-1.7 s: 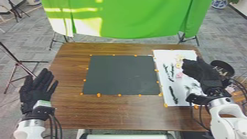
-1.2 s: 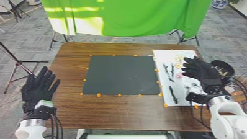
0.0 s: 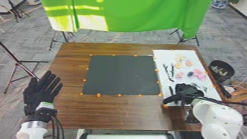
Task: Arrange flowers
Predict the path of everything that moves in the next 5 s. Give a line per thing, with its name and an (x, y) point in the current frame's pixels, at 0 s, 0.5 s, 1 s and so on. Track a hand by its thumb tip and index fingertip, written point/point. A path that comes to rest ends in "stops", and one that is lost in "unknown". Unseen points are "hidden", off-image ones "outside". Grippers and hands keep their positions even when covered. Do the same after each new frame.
single green leafy stem: (173, 95) (174, 95) (172, 94) (160, 88) (145, 81) (118, 78) (106, 84) (100, 86) (97, 87) stops
left robot hand: (34, 78)/(49, 71) (35, 79)/(50, 72) (35, 80)/(51, 73) (32, 81)/(48, 74) (30, 82)/(45, 76) (35, 84)/(48, 78) (46, 80)/(58, 76) (48, 79)/(60, 75) (48, 79)/(60, 74) (47, 79)/(59, 75) (41, 81)/(53, 76)
right robot hand: (164, 102)/(178, 87) (170, 100)/(178, 90) (172, 98)/(175, 90) (160, 93)/(163, 85) (145, 86)/(148, 78) (118, 82)/(120, 75) (104, 88)/(106, 81) (99, 89)/(101, 83) (96, 89)/(99, 83) (91, 86)/(100, 81) (99, 72)/(110, 67)

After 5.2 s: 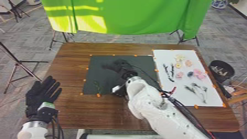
left robot hand: (38, 81)/(51, 76) (40, 81)/(53, 76) (42, 80)/(55, 75) (44, 80)/(57, 75) (42, 80)/(56, 75) (41, 81)/(55, 75) (39, 81)/(53, 75) (37, 82)/(52, 76) (41, 84)/(54, 79) (42, 86)/(55, 80) (43, 87)/(56, 81)
right robot hand: (102, 66)/(114, 62) (97, 73)/(110, 66) (91, 80)/(105, 69) (86, 87)/(101, 73) (101, 77)/(113, 65) (117, 67)/(124, 56) (158, 72)/(168, 63) (196, 86)/(211, 79) (199, 92)/(209, 85) (199, 88)/(208, 90) (198, 91)/(207, 92)

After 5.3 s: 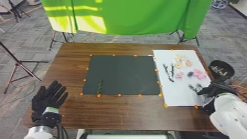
three-branched green sprig: (200, 91) (197, 90) (173, 81) (144, 73) (125, 80) (121, 83) (119, 84) stops
left robot hand: (43, 87)/(56, 81) (44, 87)/(57, 82) (45, 87)/(58, 82) (46, 87)/(59, 82) (51, 85)/(63, 81) (56, 83)/(68, 79) (56, 82)/(69, 79) (55, 82)/(67, 79) (52, 84)/(64, 80) (49, 86)/(62, 81) (49, 86)/(62, 81)
right robot hand: (197, 93)/(206, 92) (196, 91)/(204, 94) (173, 80)/(180, 84) (144, 71)/(150, 73) (123, 79)/(127, 77) (119, 83)/(124, 79) (117, 83)/(122, 79) (115, 82)/(122, 76) (123, 72)/(135, 64) (141, 64)/(155, 56) (155, 68)/(163, 62)

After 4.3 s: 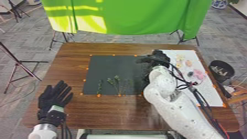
dark green forked stem: hidden hidden hidden hidden (162, 76) (149, 73) (140, 85) (141, 86) stops
round pale pink flower: (180, 75) hidden hidden hidden hidden hidden (169, 81) (169, 81) hidden hidden hidden
right robot hand: (136, 62)/(151, 54) (150, 67)/(160, 60) (164, 71)/(168, 65) (166, 73)/(170, 68) (159, 72)/(163, 73) (144, 67)/(153, 70) (136, 86)/(142, 83) (141, 87)/(145, 82) (146, 78)/(153, 71) (154, 75)/(163, 68) (163, 80)/(171, 75)

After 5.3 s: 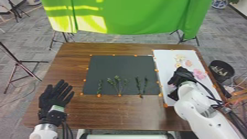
round pale pink flower: (172, 83) (134, 79) (96, 75) (92, 80) (90, 83) stops
left robot hand: (50, 85)/(63, 80) (52, 86)/(64, 81) (53, 86)/(65, 81) (55, 84)/(67, 80) (56, 83)/(68, 79) (54, 83)/(66, 79) (52, 84)/(64, 79) (49, 84)/(61, 79) (46, 85)/(59, 79) stops
right robot hand: (168, 83)/(176, 80) (131, 80)/(136, 75) (93, 77)/(96, 69) (90, 82)/(91, 74) (89, 85)/(88, 77) (90, 84)/(88, 75) (108, 80)/(106, 71) (147, 72)/(148, 64) (186, 64)/(189, 58) (188, 73)/(189, 67) (187, 78)/(187, 72)

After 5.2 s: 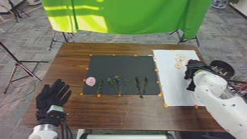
left robot hand: (47, 85)/(59, 80) (48, 85)/(60, 80) (52, 83)/(63, 78) (55, 82)/(67, 77) (59, 80)/(71, 76) stops
right robot hand: (185, 78)/(187, 72) (156, 63)/(158, 57) (137, 67)/(139, 61) (119, 71)/(119, 65) (100, 76)/(100, 69) (101, 76)/(101, 69) (101, 75)/(102, 69) (102, 75)/(103, 68) (104, 75)/(104, 68) (103, 76)/(105, 69) (103, 77)/(106, 70)

